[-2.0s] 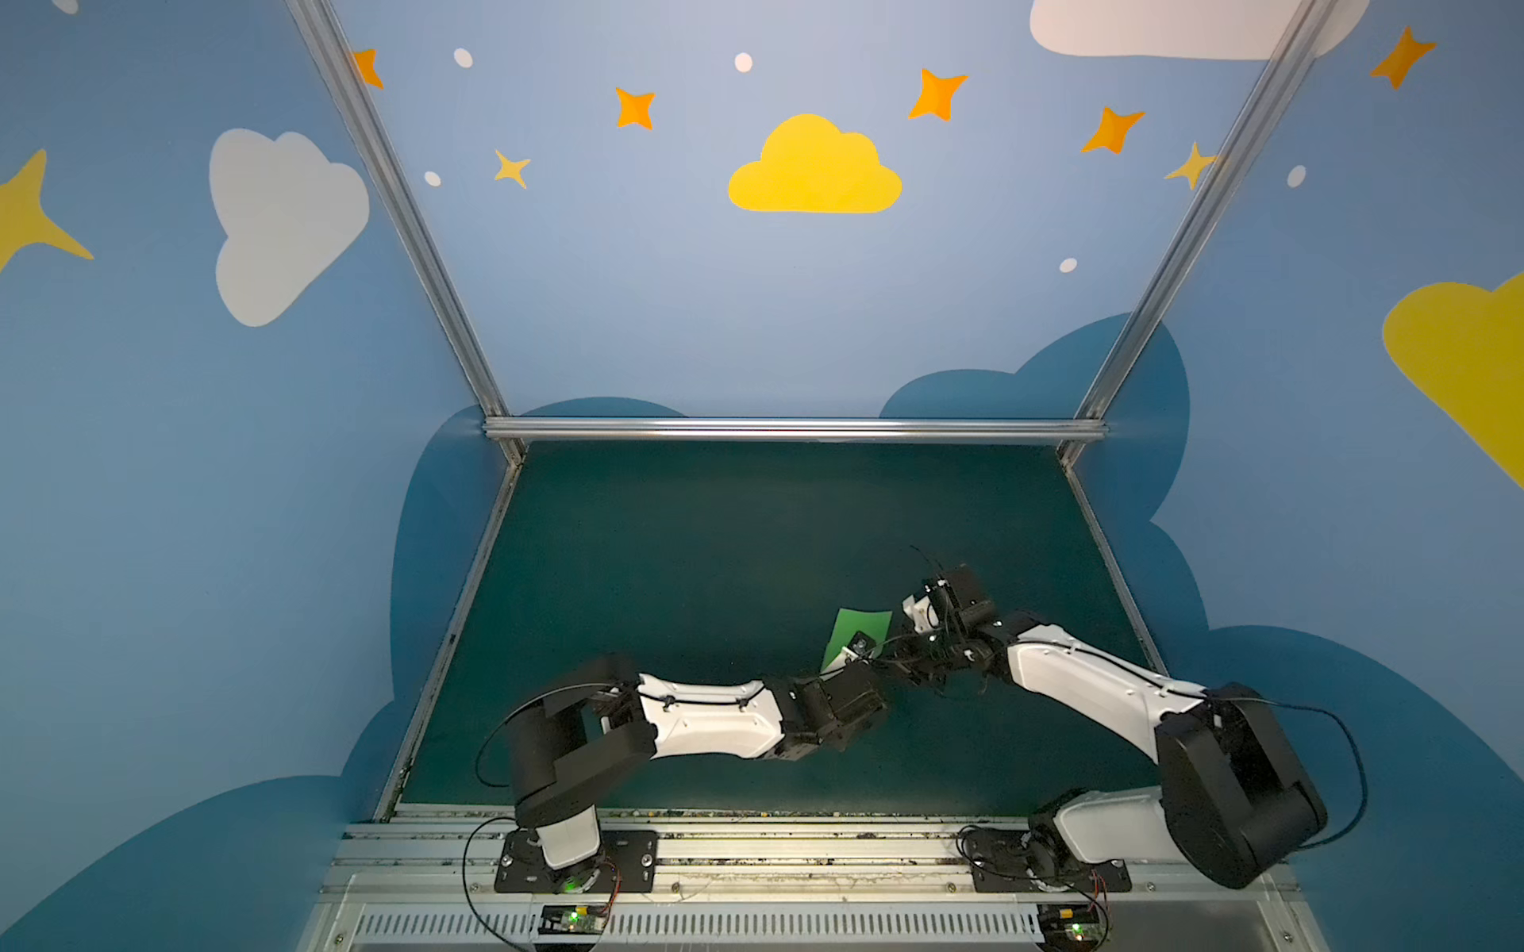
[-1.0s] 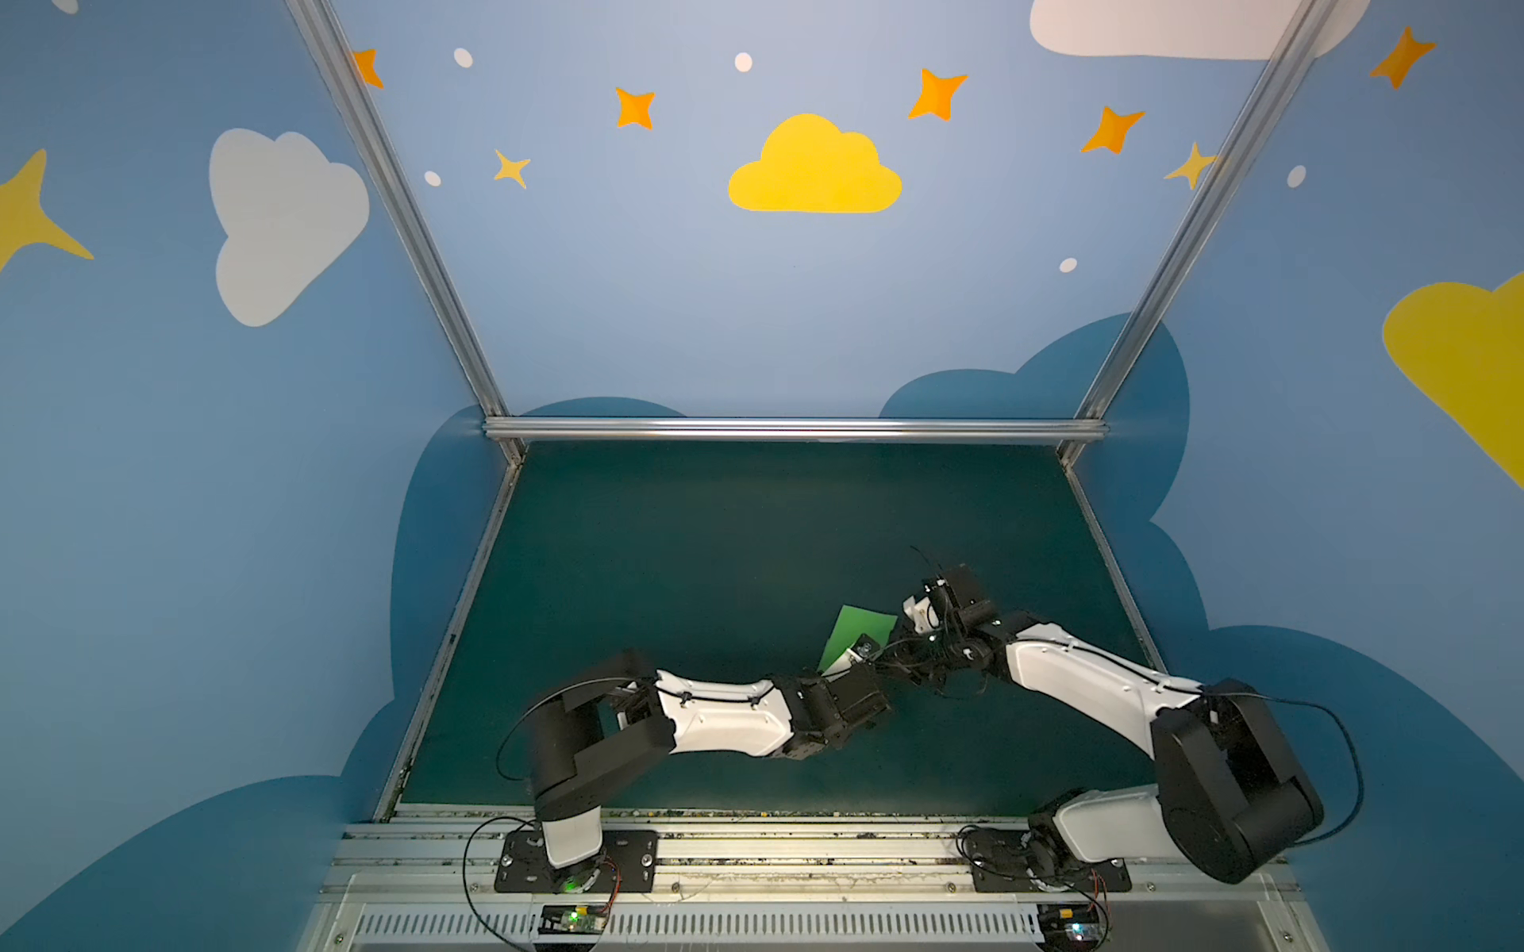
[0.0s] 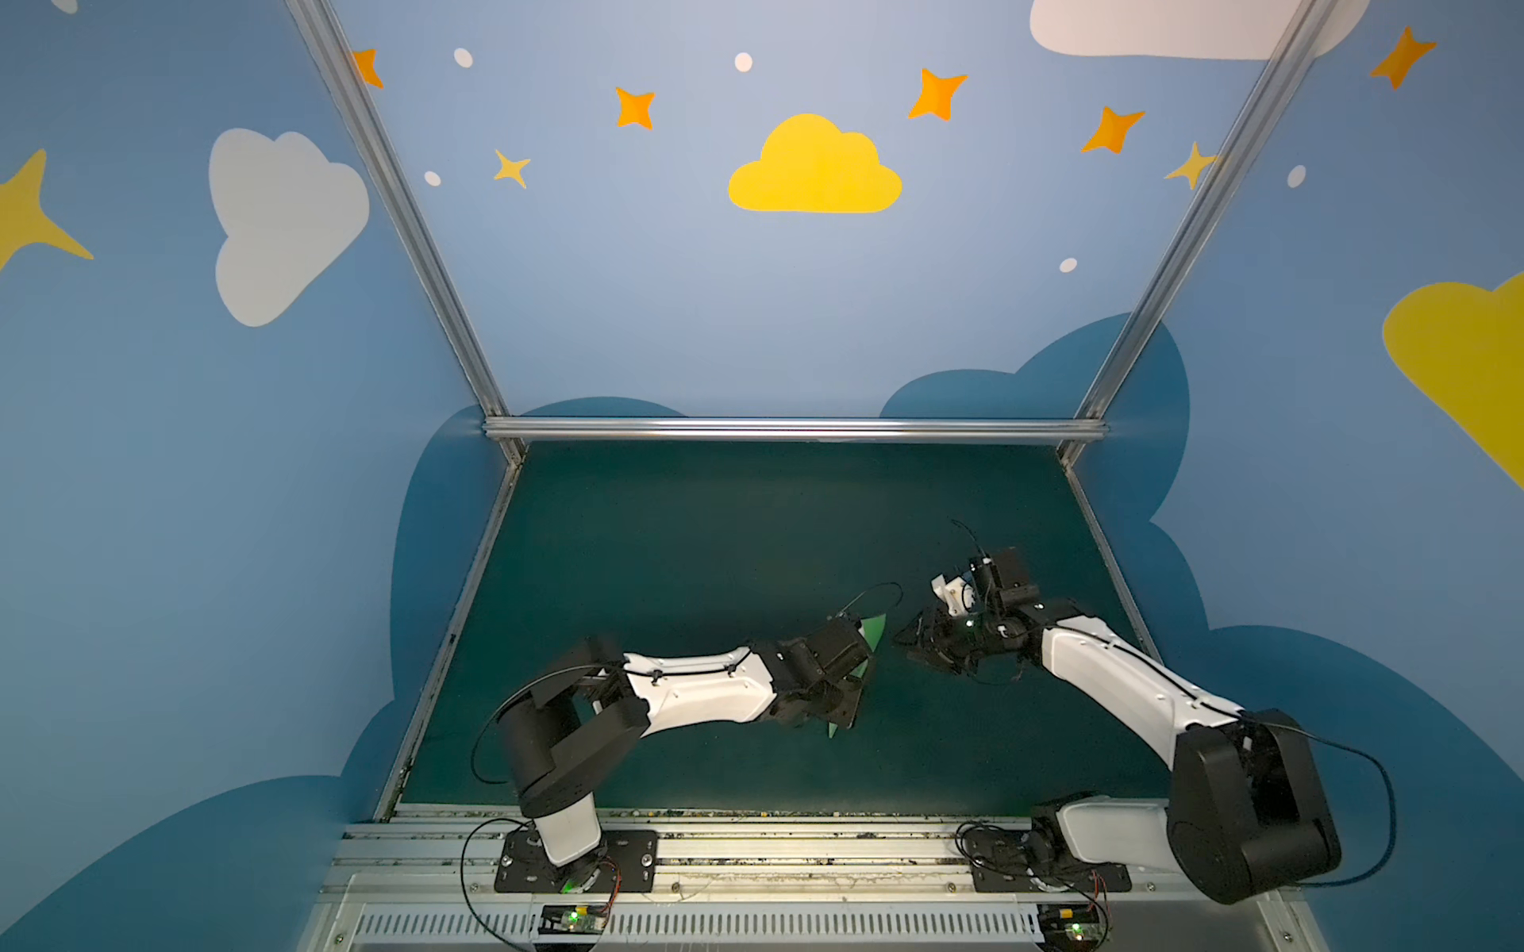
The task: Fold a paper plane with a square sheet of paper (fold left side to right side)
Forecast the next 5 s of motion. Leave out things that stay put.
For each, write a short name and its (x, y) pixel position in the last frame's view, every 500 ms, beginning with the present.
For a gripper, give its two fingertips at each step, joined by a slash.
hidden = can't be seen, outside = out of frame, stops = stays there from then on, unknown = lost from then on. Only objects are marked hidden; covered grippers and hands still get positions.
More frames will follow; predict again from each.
green paper sheet: (850, 662) (848, 664) (843, 662) (839, 664) (832, 664) (828, 662) (825, 662) (820, 663) (814, 664) (791, 673) (782, 674)
left gripper: (845, 674)/(853, 681) (843, 683)/(845, 690) (838, 693)/(841, 700) (836, 697)/(837, 704) (834, 695)/(834, 703) (829, 693)/(829, 700) (829, 693)/(829, 700) (827, 693)/(827, 700) (825, 693)/(825, 700) (820, 693)/(820, 700) (804, 660)/(804, 669)
right gripper: (893, 638)/(905, 654) (881, 664)/(895, 678) (872, 678)/(879, 695) (870, 678)/(879, 693) (863, 676)/(871, 691) (855, 673)/(863, 685) (841, 658)/(846, 669) (833, 656)/(839, 667) (826, 658)/(833, 668) stops

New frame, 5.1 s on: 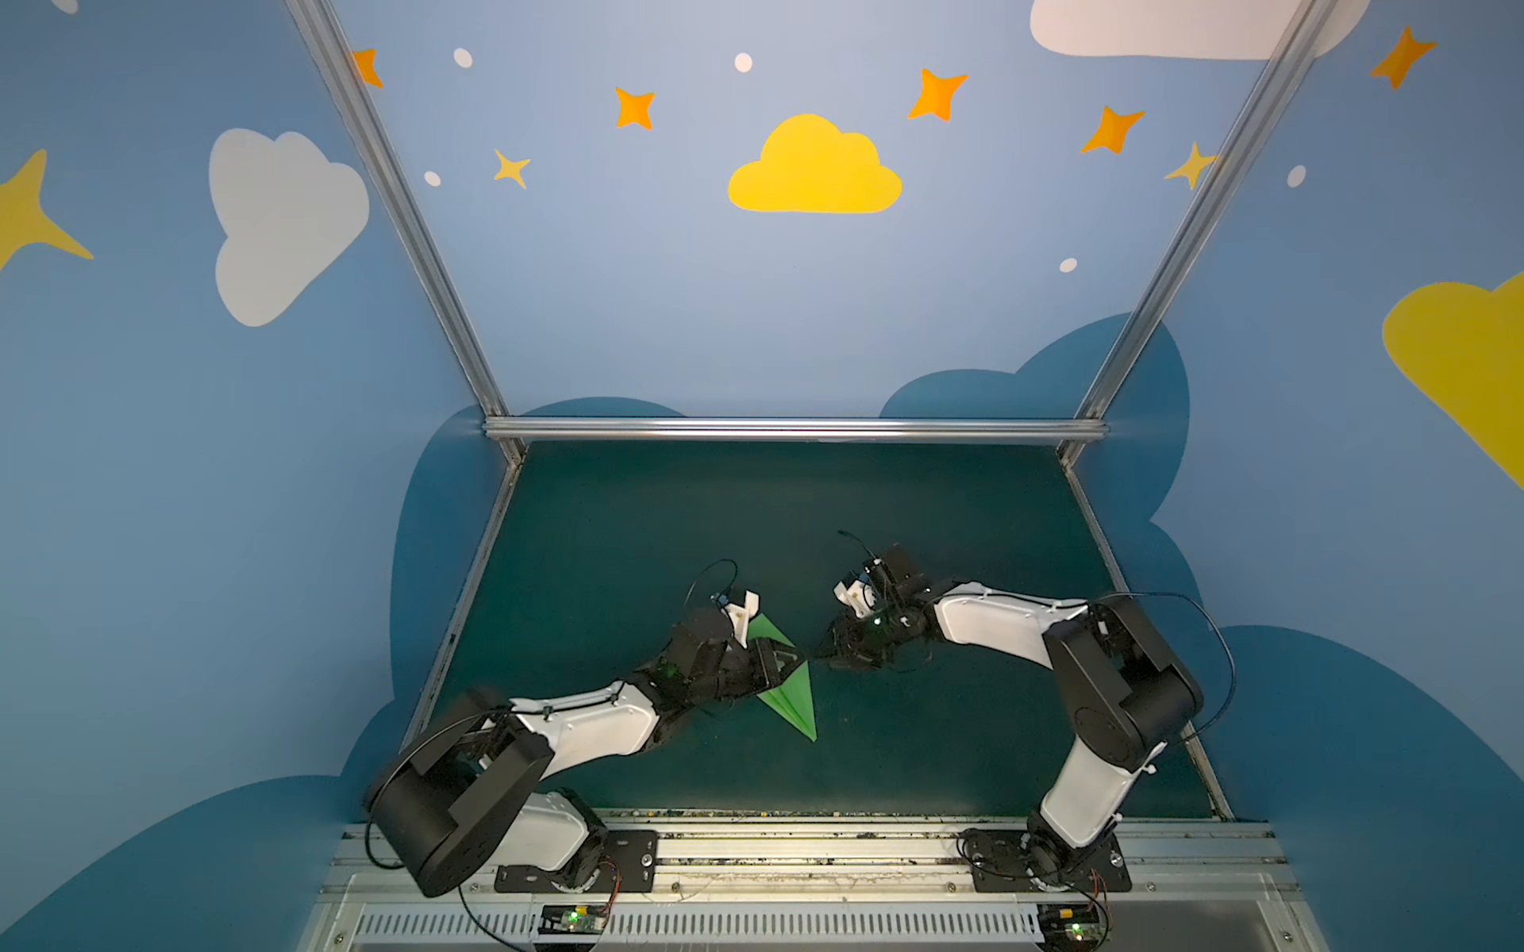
green paper sheet: (781, 674) (781, 674) (783, 676) (779, 678) (779, 678) (806, 672) (834, 666) (862, 659) stops
left gripper: (800, 652)/(800, 662) (795, 650)/(795, 657) (810, 676)/(810, 683) (788, 693)/(788, 700) (788, 693)/(788, 700) (808, 692)/(807, 700) (828, 691)/(826, 700) (848, 690)/(845, 700) (841, 697)/(843, 710) (839, 693)/(848, 704) (842, 687)/(854, 696)
right gripper: (814, 652)/(826, 662) (807, 647)/(822, 659) (819, 645)/(836, 657) (812, 650)/(826, 662) (791, 652)/(803, 664) (820, 654)/(830, 665) (849, 655)/(858, 666) (879, 657)/(886, 666) stops

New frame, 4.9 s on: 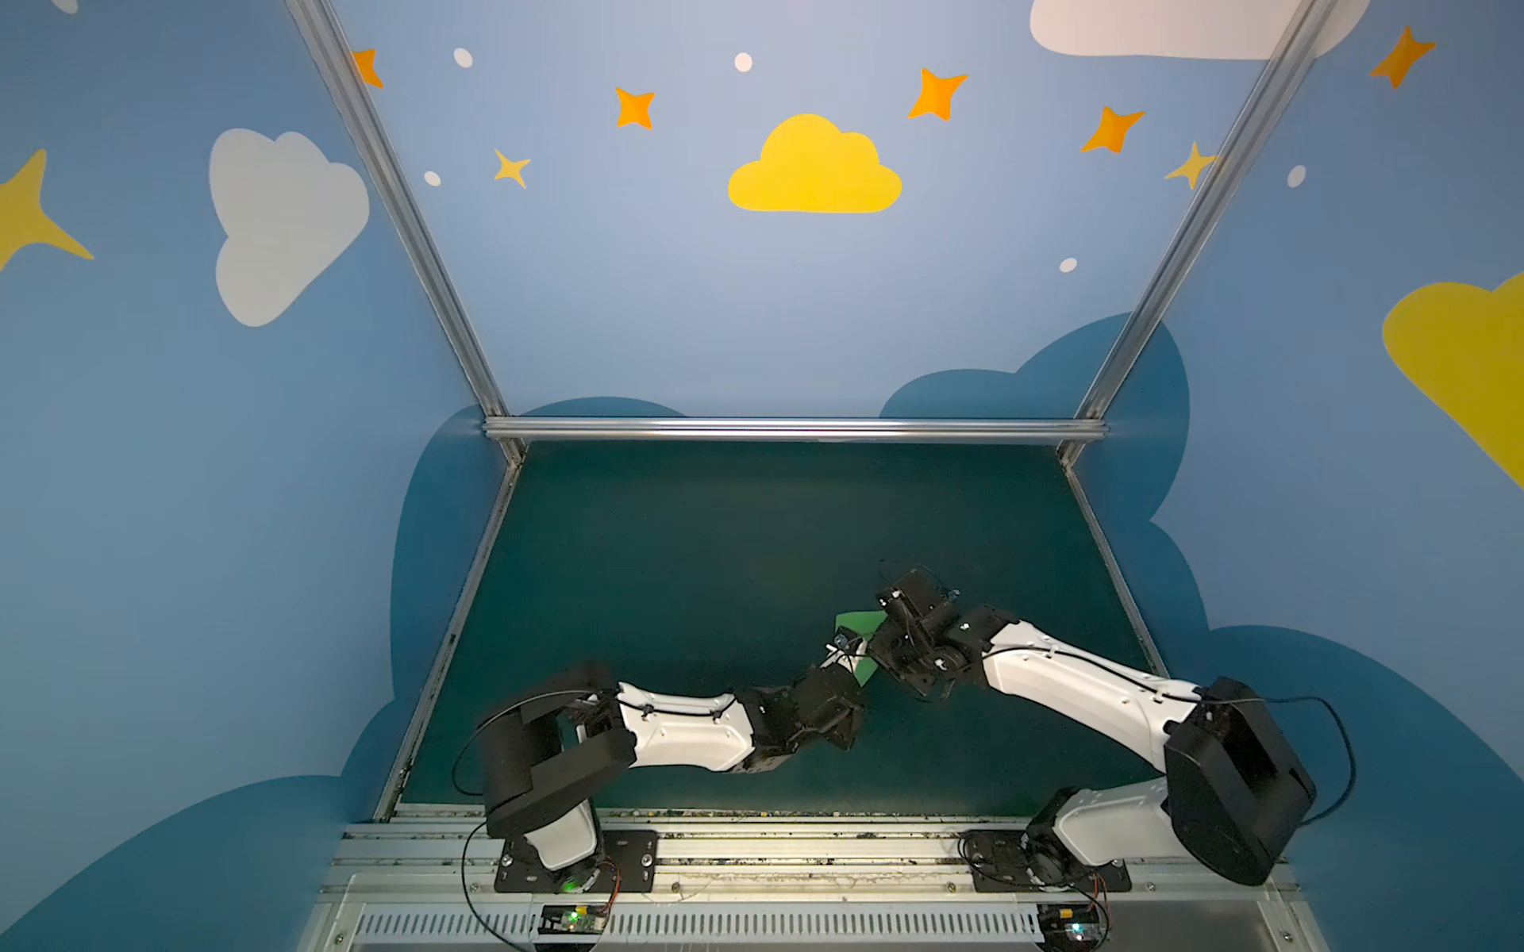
right gripper: (874, 652)/(881, 662) (874, 652)/(881, 662) (874, 652)/(881, 662) (874, 652)/(881, 662) (889, 635)/(901, 650) (890, 635)/(904, 650) (881, 628)/(893, 638) (877, 649)/(891, 658) (864, 671)/(875, 680) (853, 674)/(862, 681) (848, 671)/(854, 678)

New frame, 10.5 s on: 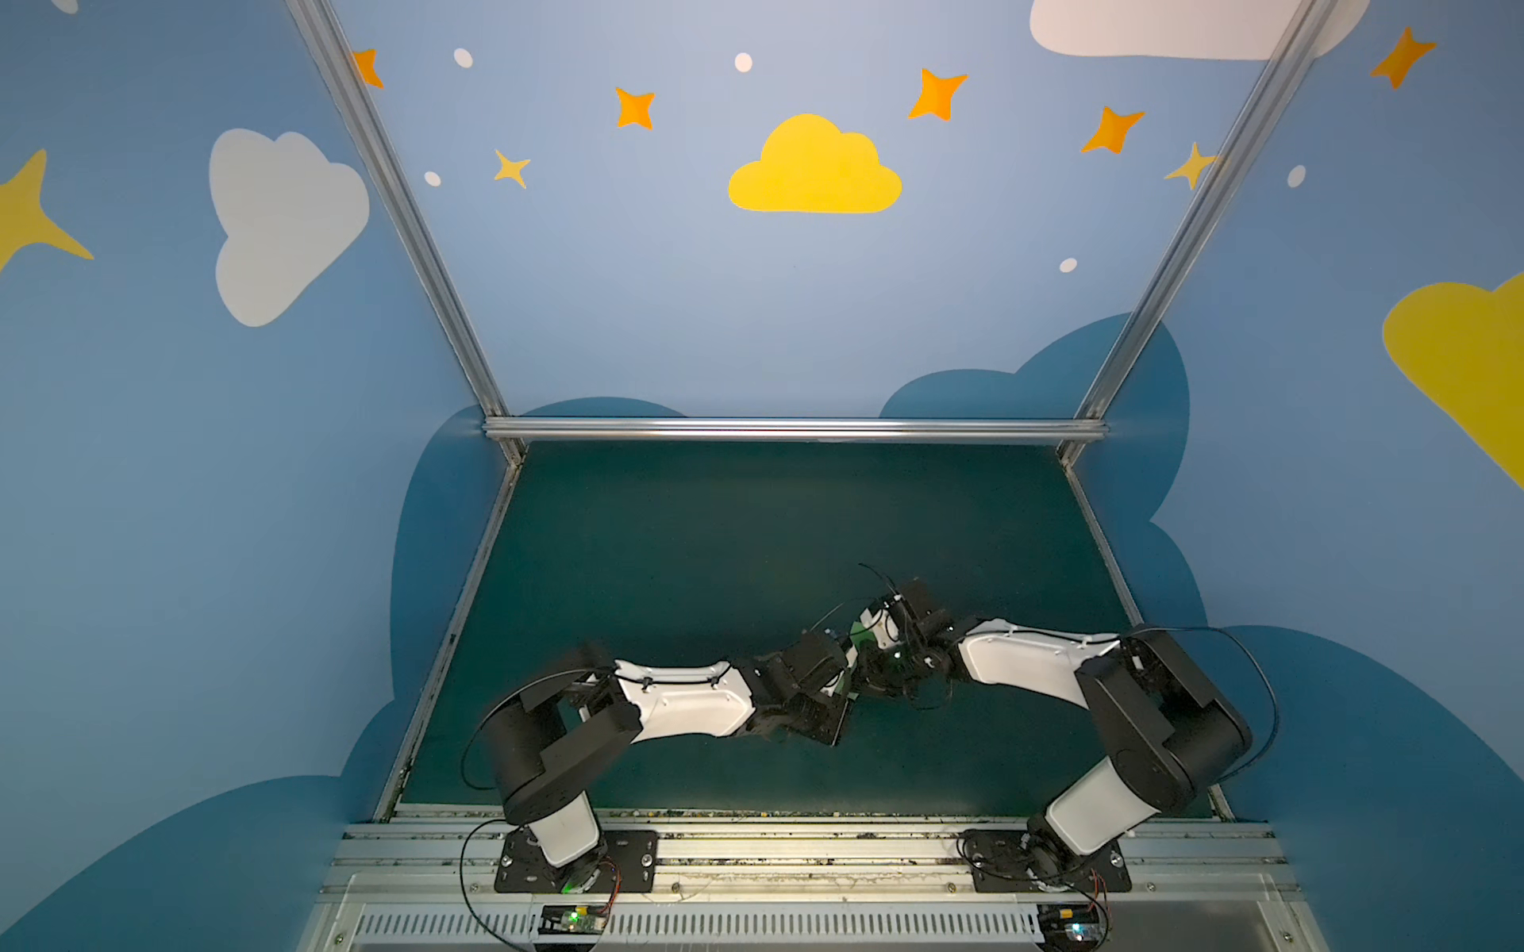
left gripper: (848, 697)/(843, 707) (846, 687)/(841, 697) (845, 684)/(840, 693) (844, 688)/(839, 698) (836, 693)/(831, 704) (804, 699)/(801, 710) (830, 690)/(825, 702) stops

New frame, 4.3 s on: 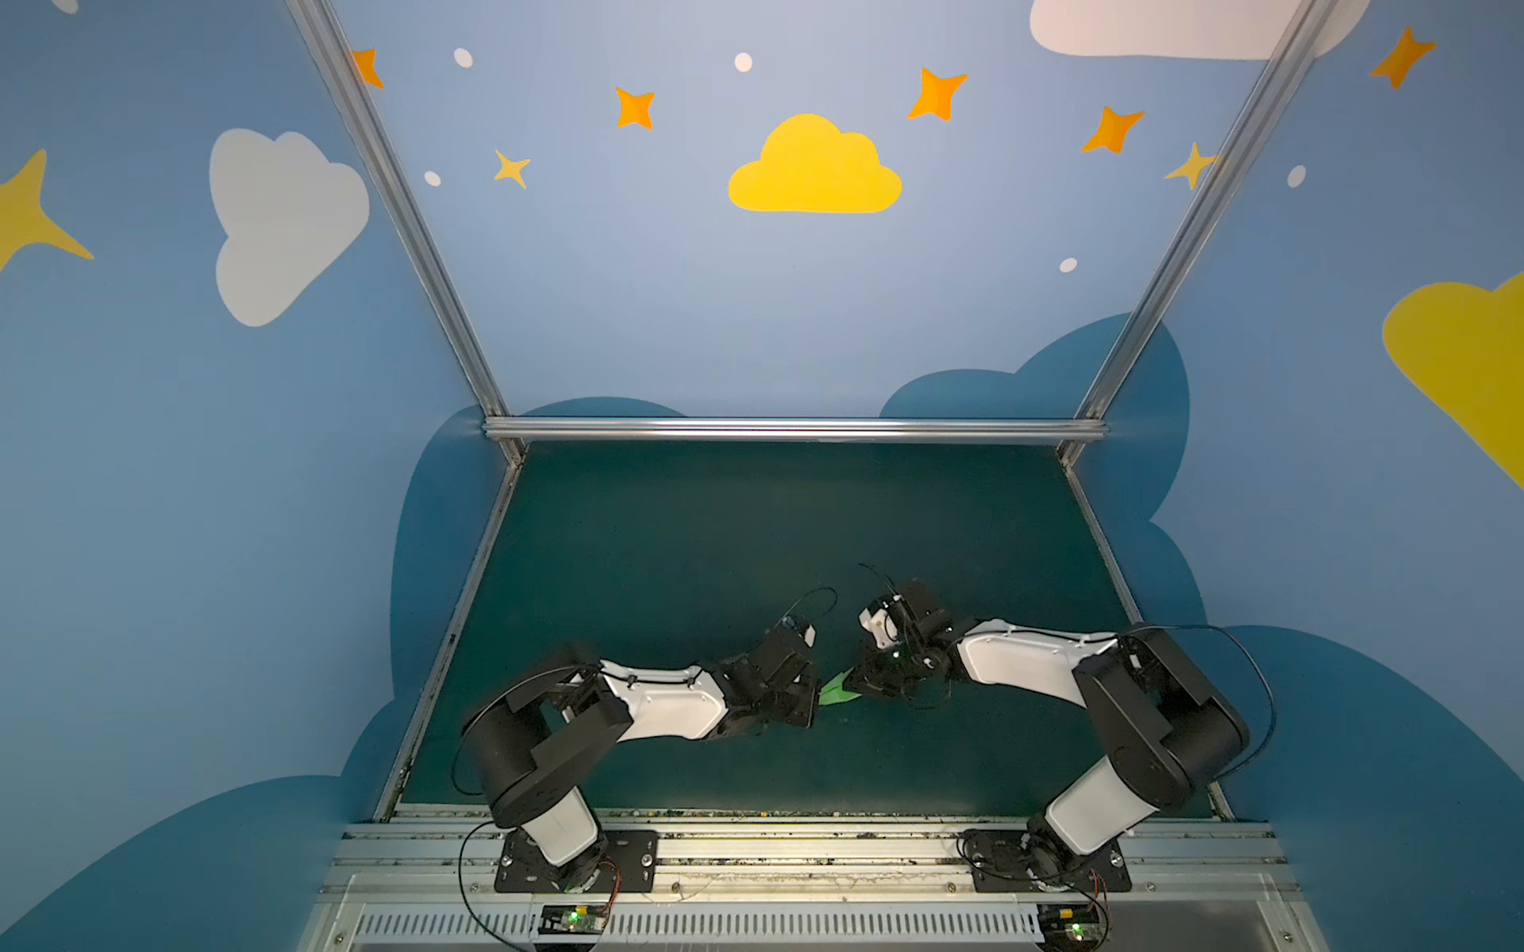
right gripper: (843, 683)/(848, 690) (843, 683)/(848, 690) (843, 683)/(848, 690) (843, 683)/(848, 690) (842, 683)/(847, 691) (839, 685)/(843, 692) (835, 687)/(840, 694) (833, 688)/(838, 695) (846, 689)/(850, 696) (865, 690)/(870, 697) (882, 688)/(887, 695)

